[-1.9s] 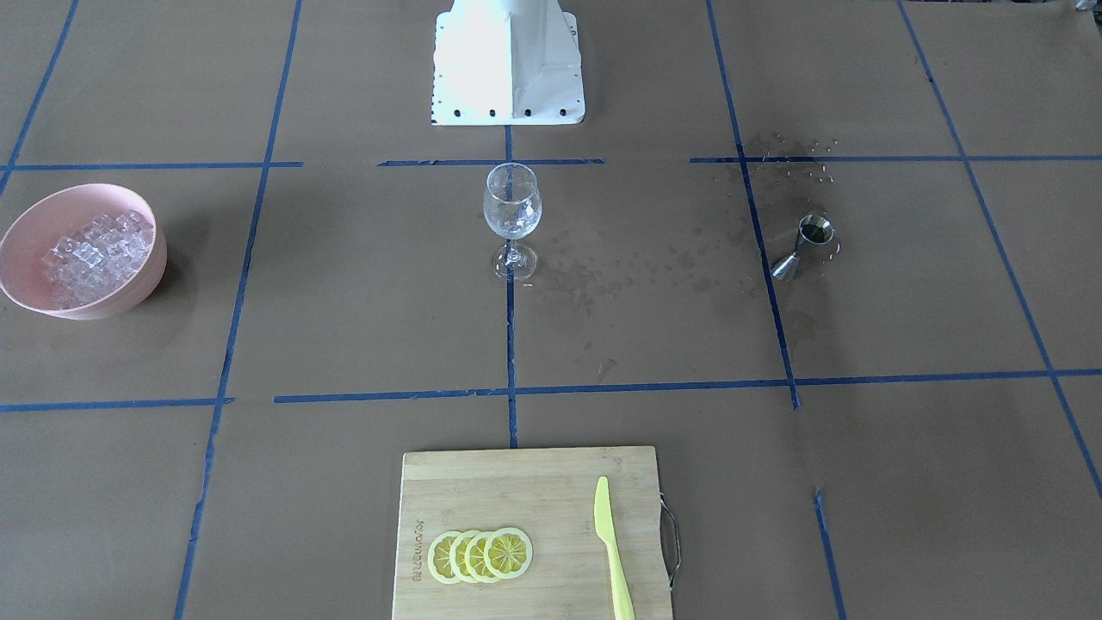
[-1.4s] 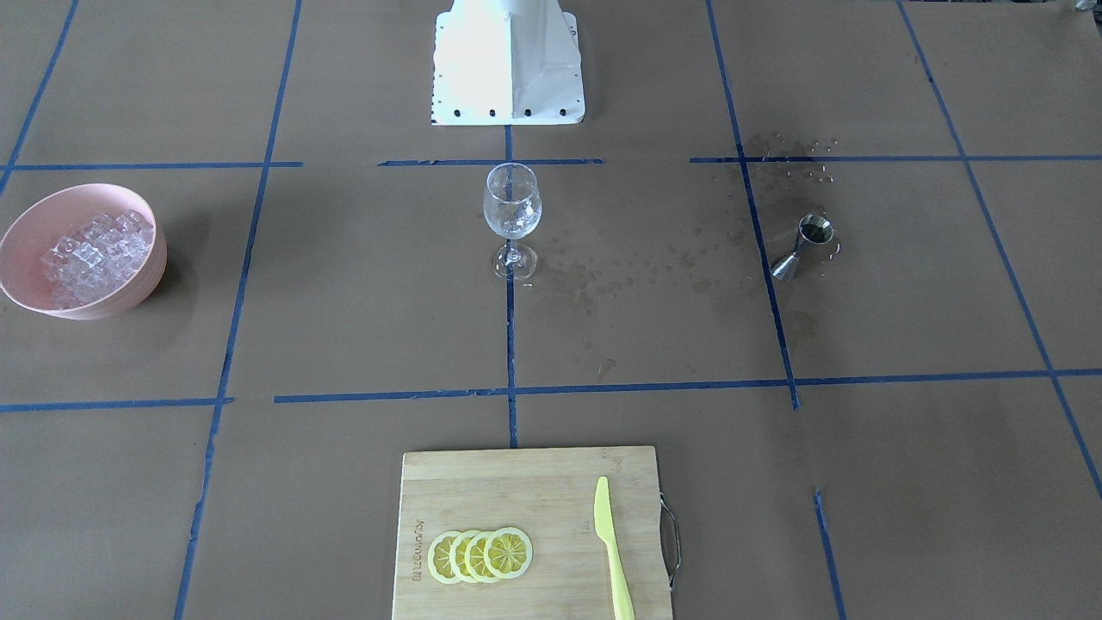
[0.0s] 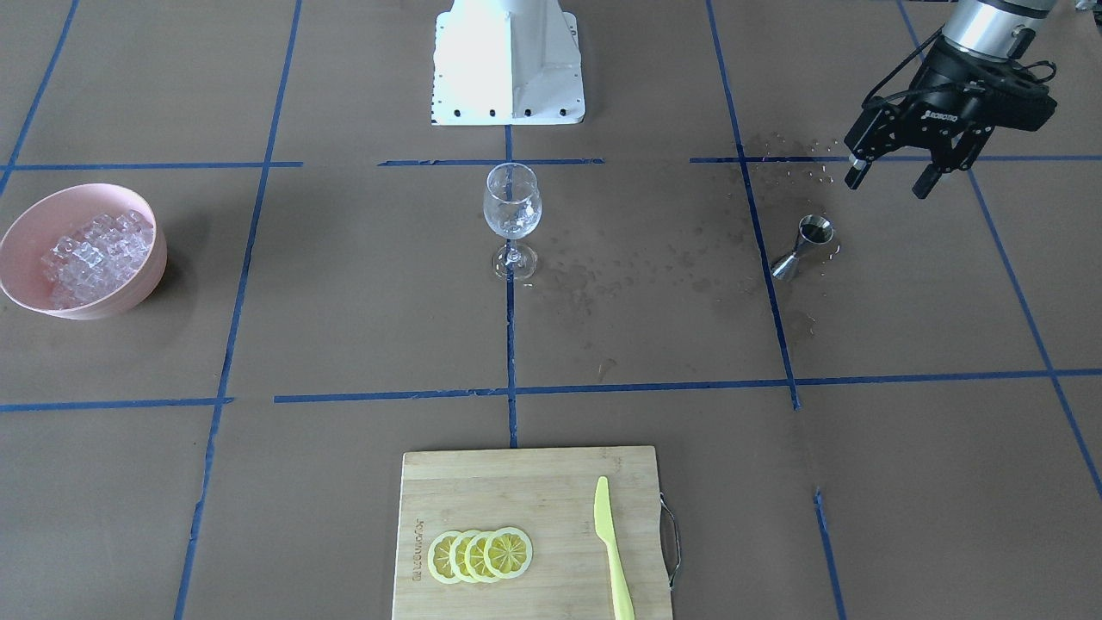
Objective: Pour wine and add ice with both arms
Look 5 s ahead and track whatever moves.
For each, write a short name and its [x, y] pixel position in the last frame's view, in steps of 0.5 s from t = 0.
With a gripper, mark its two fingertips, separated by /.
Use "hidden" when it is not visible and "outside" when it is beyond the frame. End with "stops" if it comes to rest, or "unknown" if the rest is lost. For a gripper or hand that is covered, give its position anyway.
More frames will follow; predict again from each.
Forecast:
robot's left gripper: [916, 196]/[853, 187] [867, 171]/[810, 165] [828, 166]/[773, 168] [815, 204]/[762, 211] [826, 225]/[775, 234] [820, 240]/[770, 248] [825, 245]/[778, 254] [827, 253]/[784, 262] [825, 261]/[787, 269] [818, 267]/[789, 273] [820, 272]/[808, 274]

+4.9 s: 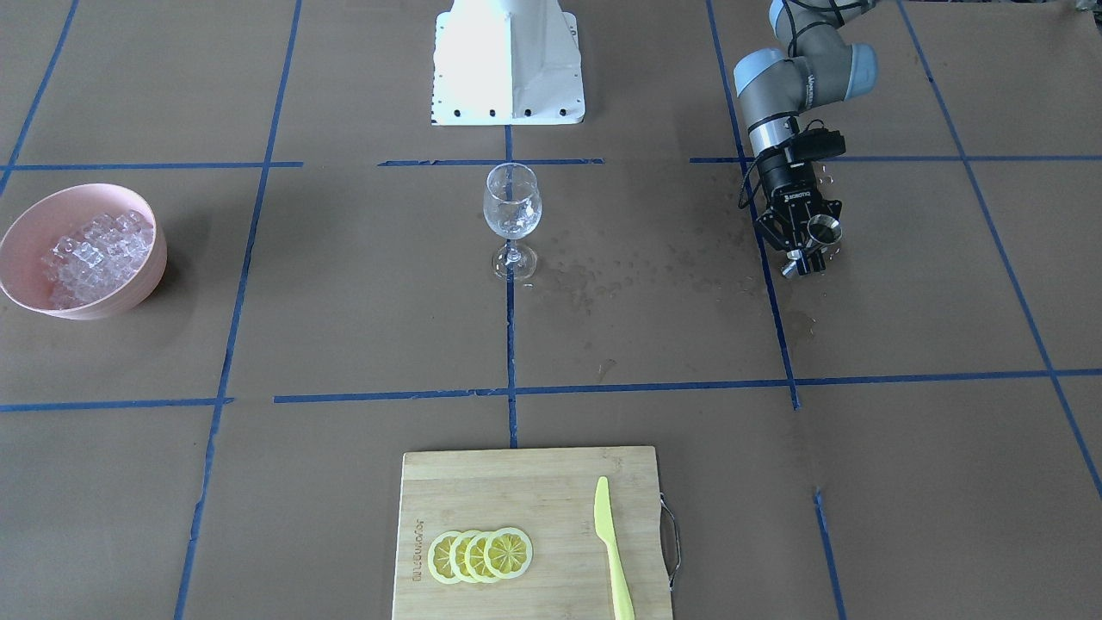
steel jigger: [811, 245] [814, 235] [812, 222] [810, 207] [808, 191] [779, 176] [716, 166] [637, 159] [583, 156] [579, 160] [576, 164]
robot's left gripper: [819, 272]/[807, 274] [821, 266]/[809, 268] [821, 255]/[808, 257] [813, 242]/[799, 243] [817, 229]/[802, 229] [792, 215]/[775, 214] [733, 202]/[714, 201] [636, 195]/[619, 194] [582, 192]/[566, 191] [576, 196]/[563, 196] [577, 201]/[566, 203]
robot's right gripper: outside outside outside outside [22, 243]/outside [52, 241]/outside [63, 231]/[3, 225] [77, 230]/[19, 222] [82, 224]/[25, 217] stops

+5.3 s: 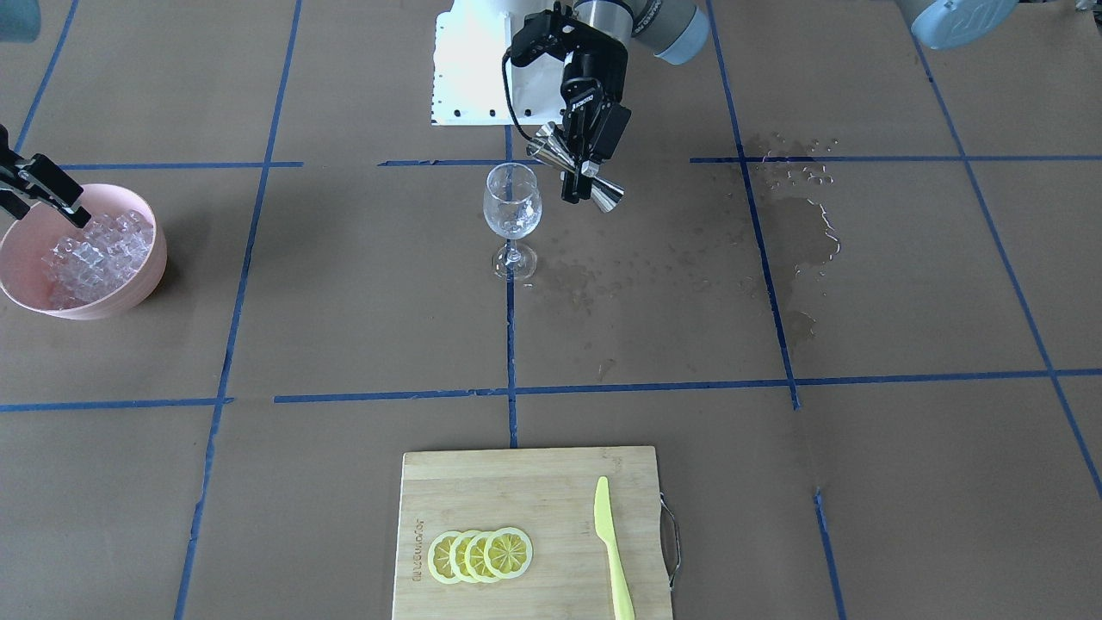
steel jigger: [573, 167] [577, 166] [579, 166] [578, 168] [573, 171] [571, 167] [571, 159] [570, 151] [609, 161] [653, 173] [698, 186]
robot's left gripper: [581, 199]/[571, 202] [583, 198]/[576, 202] [588, 195]/[583, 201] [589, 199]/[585, 205] [578, 200]/[575, 206] [575, 196]/[574, 202] [574, 183]/[567, 189] [578, 184]/[566, 187] [577, 201]/[562, 200] [620, 217]/[604, 215] [691, 225]/[675, 222]

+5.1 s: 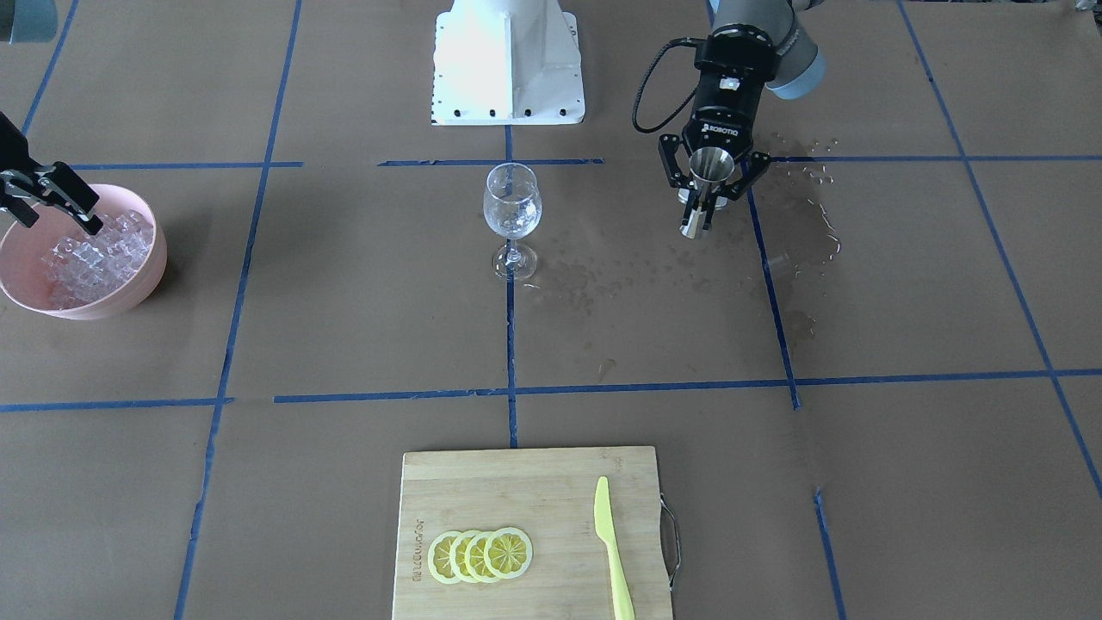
steel jigger: [704, 188] [761, 189] [813, 190] [818, 196] [823, 203] [822, 206] [822, 208] [822, 213] [823, 220] [825, 227] [805, 233]
clear ice cube: [88, 253] [88, 253] [88, 253] [88, 253] [88, 253] [88, 253] [88, 252] [86, 248] [81, 241] [76, 233] [62, 219]
robot's left gripper: [704, 228]/[688, 224] [778, 230]/[762, 226] [810, 228]/[794, 224] [819, 236]/[804, 233] [819, 239]/[804, 236] [820, 244]/[805, 241] [819, 245]/[804, 242] [816, 246]/[801, 242] [814, 252]/[800, 249] [821, 261]/[808, 258] [801, 262]/[789, 260]
robot's right gripper: [97, 230]/[37, 223] [105, 240]/[46, 229] [108, 251]/[50, 238] [107, 255]/[57, 243] [108, 253]/[63, 243] [107, 252]/[72, 243] [100, 250]/[83, 246] [104, 246]/[87, 243] [102, 238]/[86, 235] [91, 228]/[74, 226] [81, 213]/[63, 212]

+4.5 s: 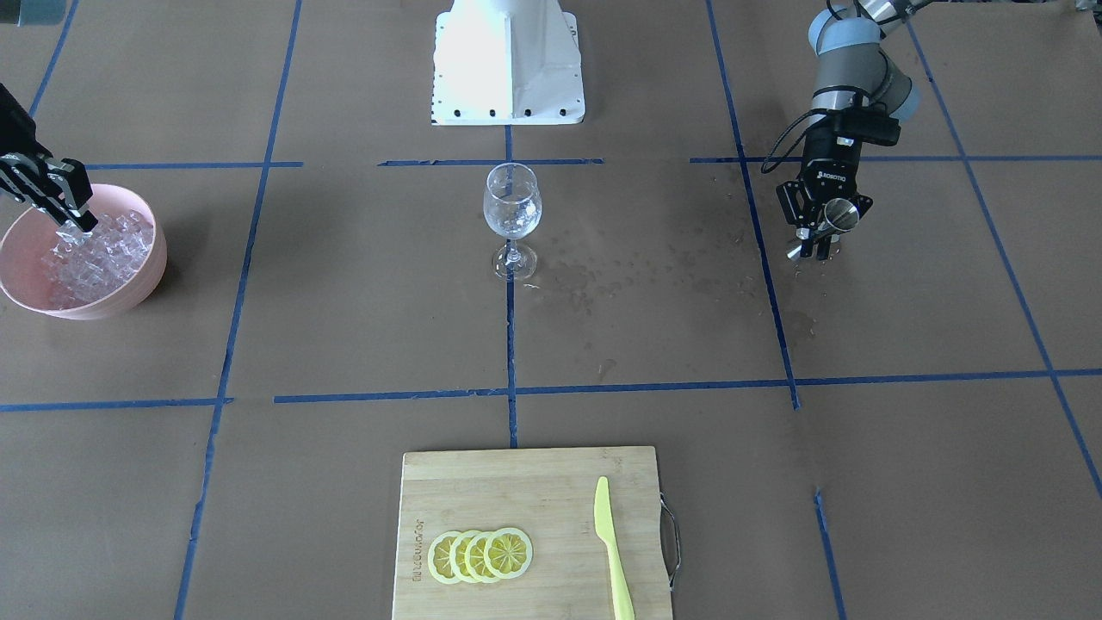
steel jigger: [825, 227] [804, 234] [799, 237] stops
clear ice cube: [76, 232] [62, 218] [56, 214] [52, 210] [58, 210] [66, 208] [83, 204] [130, 199] [177, 194] [272, 184] [383, 172]
robot's left gripper: [820, 260]/[807, 258] [800, 262]/[788, 261] [800, 265]/[787, 263] [807, 265]/[782, 262] [812, 261]/[768, 254] [819, 246]/[763, 233] [824, 239]/[769, 225] [825, 207]/[770, 191] [821, 178]/[766, 164] [829, 166]/[773, 152] [834, 160]/[779, 145]
robot's right gripper: [91, 227]/[74, 225] [80, 212]/[63, 211] [72, 204]/[55, 205] [73, 202]/[55, 203] [78, 202]/[61, 203] [89, 202]/[71, 205] [97, 196]/[79, 199] [114, 192]/[96, 197] [176, 185]/[159, 191] [316, 166]/[300, 174] [434, 154]/[415, 161]

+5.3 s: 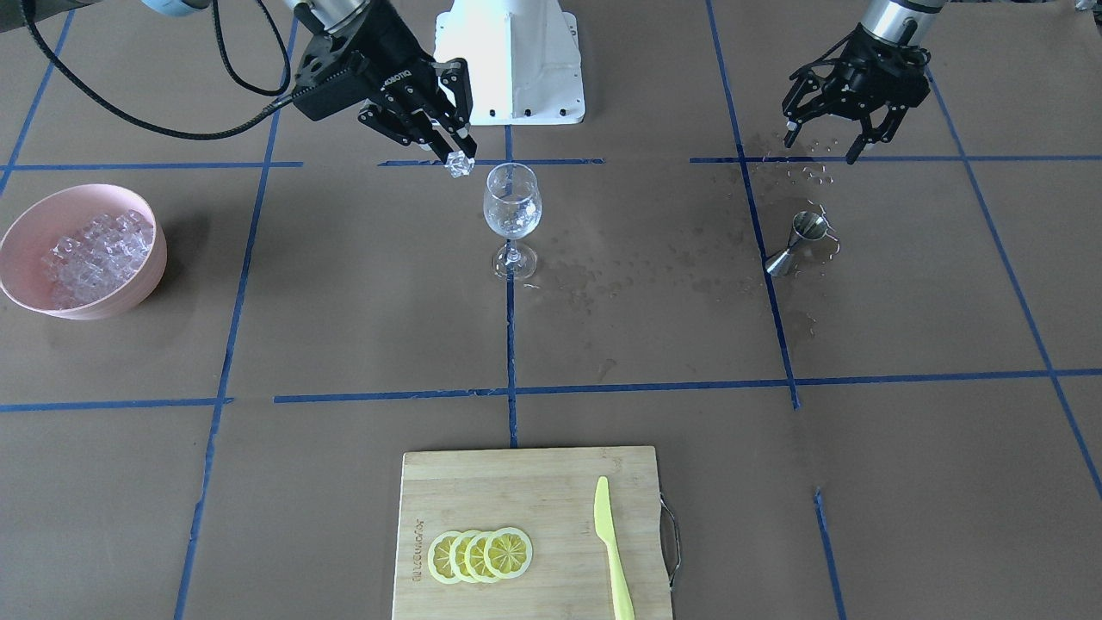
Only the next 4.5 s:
clear ice cube: [460, 164] [481, 167] [502, 170] [509, 193] [511, 217] stops
robot's left gripper: [845, 161]/[789, 146] [849, 155]/[790, 140] [848, 135]/[789, 121] [857, 133]/[797, 118] [864, 142]/[797, 129] [934, 156]/[849, 146] [1054, 174]/[959, 164] outside outside outside
robot's right gripper: [471, 153]/[454, 159] [500, 153]/[483, 159] [515, 159]/[498, 165] [525, 153]/[492, 164] [524, 126]/[462, 145] [450, 151]/[382, 166] [323, 224]/[242, 237] [133, 326]/[35, 343] outside outside

